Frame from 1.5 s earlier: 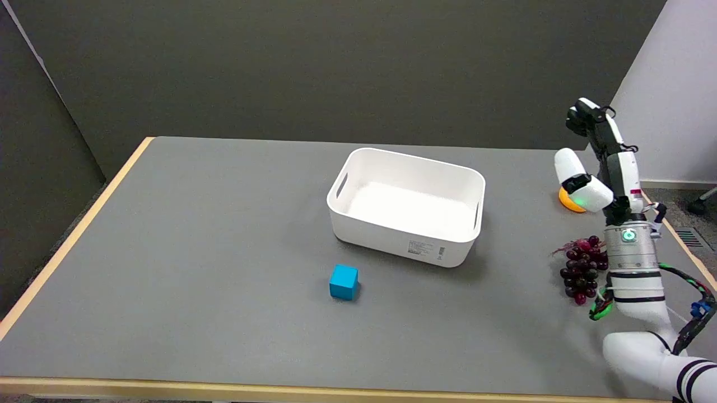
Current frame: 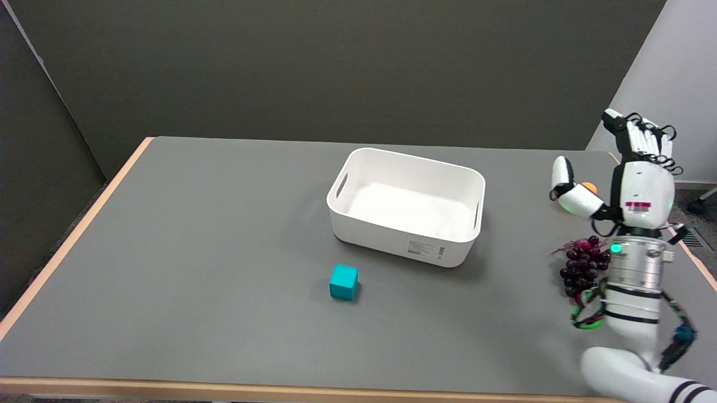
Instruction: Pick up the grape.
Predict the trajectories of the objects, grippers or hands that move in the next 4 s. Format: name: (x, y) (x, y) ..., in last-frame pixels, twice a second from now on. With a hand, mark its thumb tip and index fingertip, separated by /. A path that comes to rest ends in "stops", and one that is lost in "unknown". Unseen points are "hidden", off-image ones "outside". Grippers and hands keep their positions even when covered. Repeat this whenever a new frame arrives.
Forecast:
bunch of purple grapes: (583, 268) (583, 268) (583, 268) (583, 267) (583, 264) (583, 261) (578, 244) (572, 224) (568, 212)
white robot hand: (560, 159)/(607, 115) (560, 187)/(614, 154) (559, 214)/(620, 193) (560, 235)/(622, 220) (561, 247)/(617, 231) (562, 258)/(613, 241) (557, 245)/(600, 230) (550, 226)/(586, 214) (546, 214)/(577, 204)

